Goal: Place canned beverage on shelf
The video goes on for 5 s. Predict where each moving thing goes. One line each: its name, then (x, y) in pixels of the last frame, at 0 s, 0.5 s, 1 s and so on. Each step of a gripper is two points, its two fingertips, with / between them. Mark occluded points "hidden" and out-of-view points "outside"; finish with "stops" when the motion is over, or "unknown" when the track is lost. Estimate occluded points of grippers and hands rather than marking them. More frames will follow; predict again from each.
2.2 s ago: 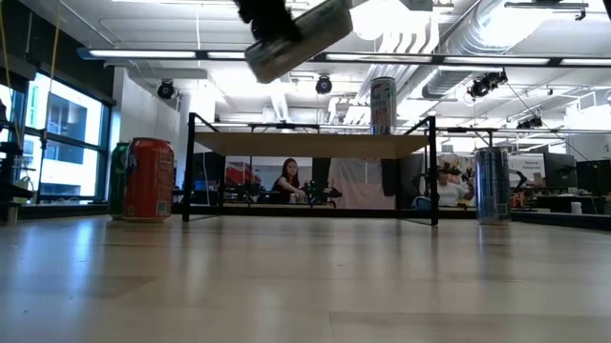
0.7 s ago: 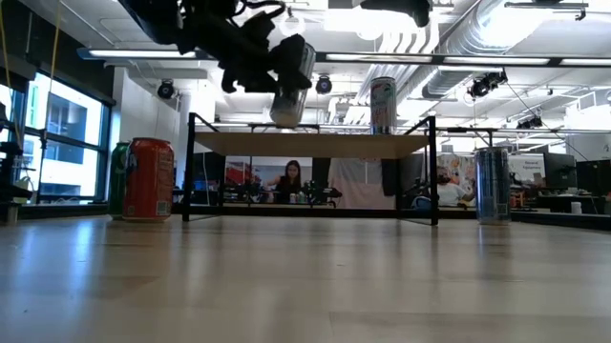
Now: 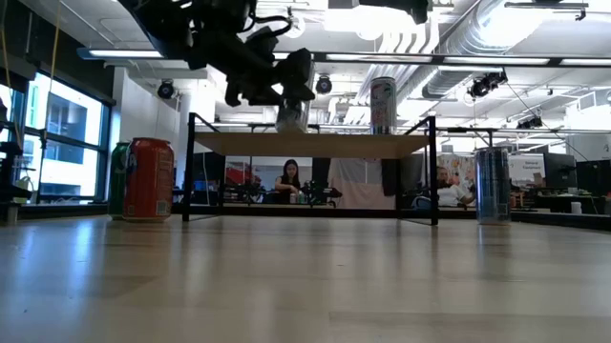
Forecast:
robot's left gripper: (291, 102)/(304, 98) (291, 107)/(310, 101) (292, 107)/(311, 101) (291, 108)/(311, 102) (291, 111)/(317, 103) (277, 99)/(304, 91) (270, 80)/(286, 71) (265, 85)/(280, 78) (276, 86)/(282, 72) (297, 97)/(299, 79) (298, 96)/(299, 86)

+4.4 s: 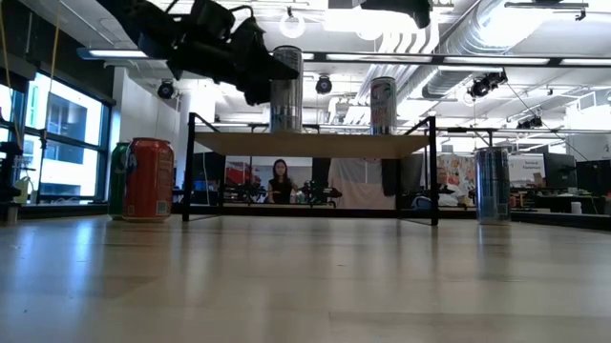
robot's left gripper: (296, 95)/(298, 77) (298, 97)/(299, 85) (280, 105)/(290, 98) (278, 97)/(292, 91) (278, 95)/(294, 88) (280, 99)/(298, 91) (278, 99)/(299, 91) (275, 102)/(301, 94) (273, 108)/(293, 110) (264, 92)/(279, 81) (280, 93)/(280, 69)

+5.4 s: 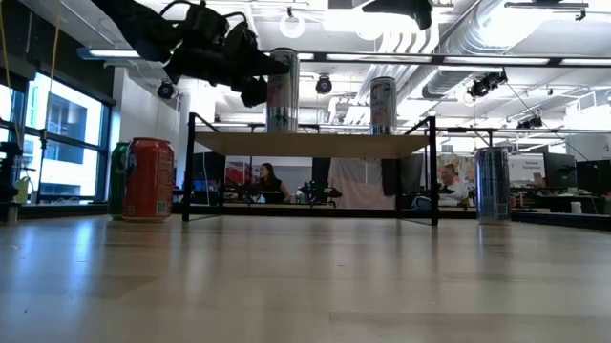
robot's left gripper: (291, 94)/(288, 72) (292, 95)/(291, 79) (285, 95)/(289, 87) (290, 85)/(300, 76) (280, 84)/(295, 75) (276, 92)/(294, 83) (274, 95)/(294, 85) (273, 98)/(293, 87) (269, 93)/(296, 79) (260, 63)/(285, 51) (256, 12)/outside
robot's right gripper: outside/(362, 10) outside/(362, 11) outside/(362, 11) outside/(360, 10) outside/(353, 23) stops

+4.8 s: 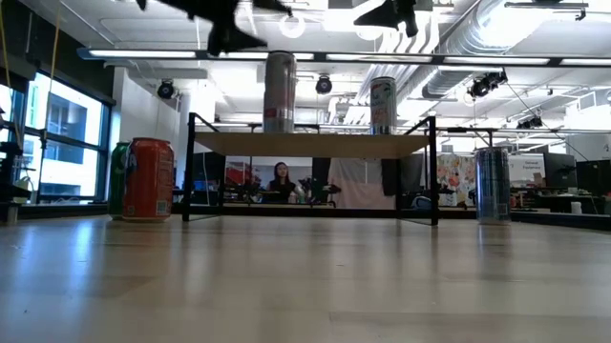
slim silver beverage can: (280, 95) (279, 94) (279, 94) (279, 94) (280, 96) (285, 98) (299, 99) (313, 100) (323, 100) (332, 100) (335, 100)
robot's left gripper: (270, 44)/(289, 15) (243, 20)/outside (259, 69)/(261, 67) (269, 84)/(269, 84) (267, 90)/(267, 90) (265, 93)/(265, 93) (282, 103)/(282, 103) (298, 103)/(298, 103) (305, 105)/(305, 105) (315, 85)/(315, 85) (298, 72)/(298, 72)
robot's right gripper: outside/(352, 23) outside/(352, 23) (340, 13)/(354, 37) (331, 59)/(346, 76) (316, 88)/(317, 90) (312, 95)/(312, 96) (348, 67)/(348, 67) (382, 44)/(382, 44) stops

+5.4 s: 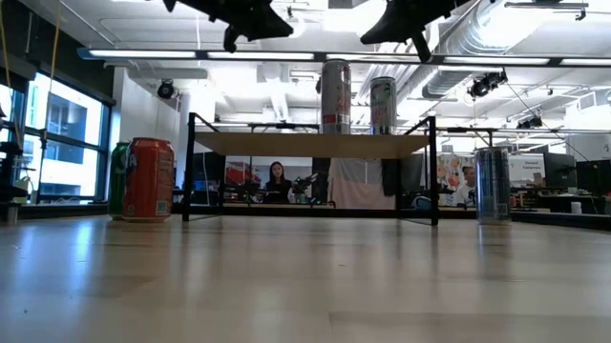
slim silver beverage can: (335, 100) (335, 100) (335, 100) (333, 100) (331, 100) (332, 97) (347, 81) (361, 81) (375, 89) (388, 98) (394, 102)
robot's left gripper: (291, 33)/(291, 33) (294, 34)/(294, 34) (264, 5)/(264, 5) outside outside outside (255, 2)/(255, 2) stops
robot's right gripper: (363, 43)/(363, 43) (361, 41)/(361, 41) (356, 57)/(367, 73) (340, 73)/(353, 86) (323, 70)/(332, 86) (323, 72)/(330, 84) (341, 56)/(351, 68) (362, 60)/(381, 68) (382, 72)/(404, 77) (381, 82)/(403, 86) (377, 83)/(403, 88)

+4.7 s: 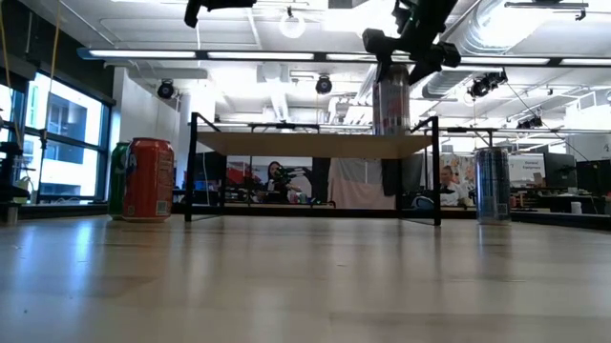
robot's right gripper: (379, 82)/(405, 87) (378, 79)/(404, 85) (383, 66)/(409, 73) (377, 41)/(401, 52) (386, 40)/(390, 42) (386, 82)/(386, 82) (384, 93)/(384, 93) (383, 93)/(383, 93) (384, 93)/(384, 93) (383, 89)/(383, 89) (375, 80)/(375, 80)

